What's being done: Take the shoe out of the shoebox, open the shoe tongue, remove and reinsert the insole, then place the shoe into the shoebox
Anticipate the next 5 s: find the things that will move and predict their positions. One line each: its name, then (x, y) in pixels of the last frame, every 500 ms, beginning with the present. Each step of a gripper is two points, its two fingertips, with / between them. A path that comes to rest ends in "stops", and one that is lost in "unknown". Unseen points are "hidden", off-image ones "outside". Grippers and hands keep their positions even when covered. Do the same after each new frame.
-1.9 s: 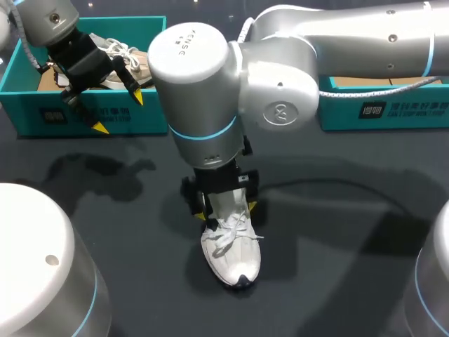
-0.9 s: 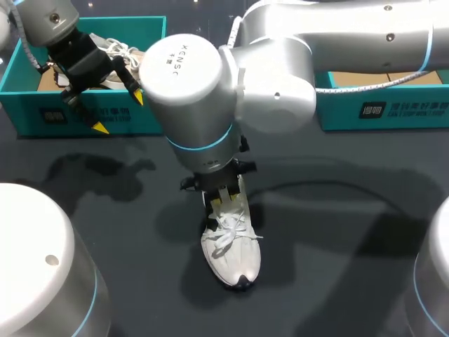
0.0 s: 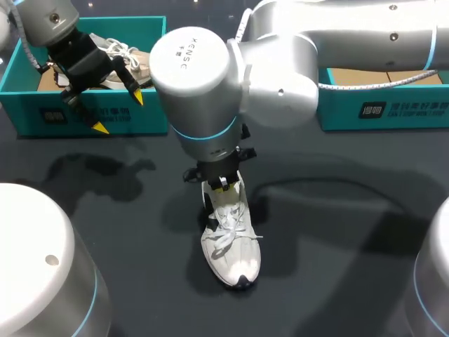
white sneaker: (229, 223) (229, 223) (229, 223) (229, 223) (229, 223) (229, 223) (229, 223) (229, 223) (234, 227) (236, 221) (241, 203)
robot's right gripper: (221, 190)/(227, 188) (214, 186)/(221, 182) (209, 181)/(220, 164) (214, 183)/(217, 146) (217, 173)/(206, 138) (215, 167)/(208, 135) (219, 176)/(212, 146) (216, 179)/(212, 158) (222, 175)/(220, 160) (222, 170)/(222, 166) (228, 147)/(227, 143)

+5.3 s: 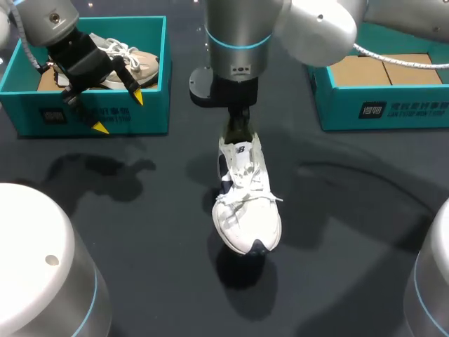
white sneaker: (246, 191) (249, 185) (284, 129) (316, 89) (346, 60) (371, 36) (384, 29) (417, 21) (413, 26) (400, 23) (392, 25)
robot's right gripper: (236, 132)/(236, 128) (243, 124)/(243, 120) (265, 82)/(264, 78) (312, 41)/(311, 37) (328, 34)/(327, 29) outside outside outside outside outside outside

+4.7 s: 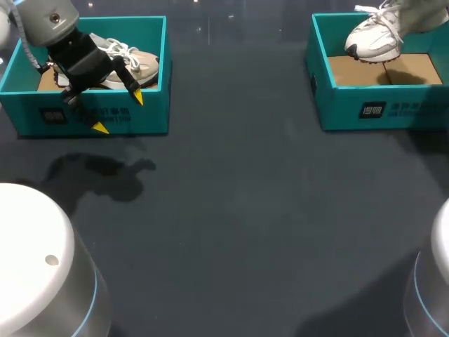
white sneaker: (396, 22) (389, 26) (394, 29) (395, 41) (394, 54) (393, 65) (393, 74) (392, 82) stops
robot's right gripper: outside outside outside outside outside outside outside outside (448, 87)/outside (446, 87)/outside (442, 82)/outside

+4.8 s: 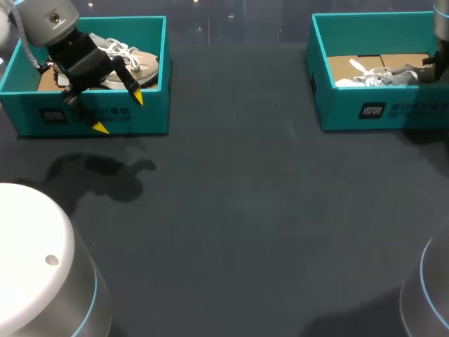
robot's left gripper: (138, 106)/(108, 132) (138, 106)/(108, 132) (138, 106)/(108, 132) (138, 106)/(108, 132) (138, 106)/(108, 132) (138, 106)/(108, 132) (138, 106)/(108, 132) (123, 85)/(91, 107) (106, 58)/(71, 72) (87, 54)/(54, 56) (81, 40)/(52, 35)
robot's right gripper: (444, 85)/outside (436, 83)/outside (425, 72)/outside (414, 66)/outside (410, 68)/outside (410, 75)/outside (411, 89)/outside stops

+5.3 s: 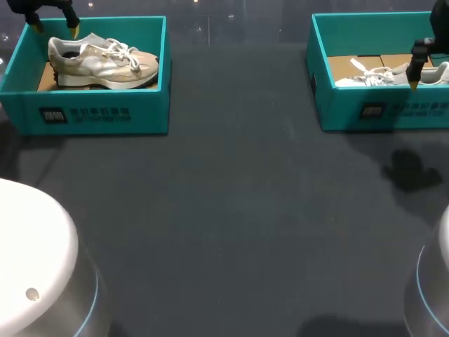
beige sneaker: (103, 64) (103, 64) (103, 64) (103, 64) (103, 64) (103, 64) (103, 63) (103, 60) (97, 49) (89, 31) (87, 17)
robot's left gripper: (74, 36)/(43, 33) (69, 38)/(39, 35) (66, 45)/(36, 43) (69, 51)/(42, 50) (66, 57)/(44, 57) (63, 61)/(45, 60) (63, 63)/(48, 62) (58, 65)/(52, 64) (49, 57)/(43, 57) (39, 35)/(34, 34) (33, 13)/(27, 12)

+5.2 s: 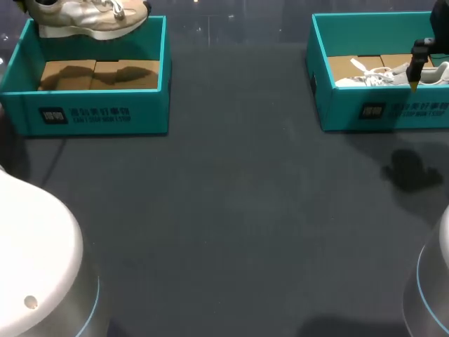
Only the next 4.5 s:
beige sneaker: (86, 12) (87, 2) (105, 7) (122, 11) (153, 44) (193, 96) (209, 117) (222, 147) (237, 176) (245, 185)
robot's left gripper: (32, 11)/(25, 10) outside outside outside (81, 40)/(73, 39) (119, 90)/(111, 89) (136, 110)/(129, 109) (148, 140)/(140, 138) (163, 162)/(156, 161) (177, 179)/(170, 178)

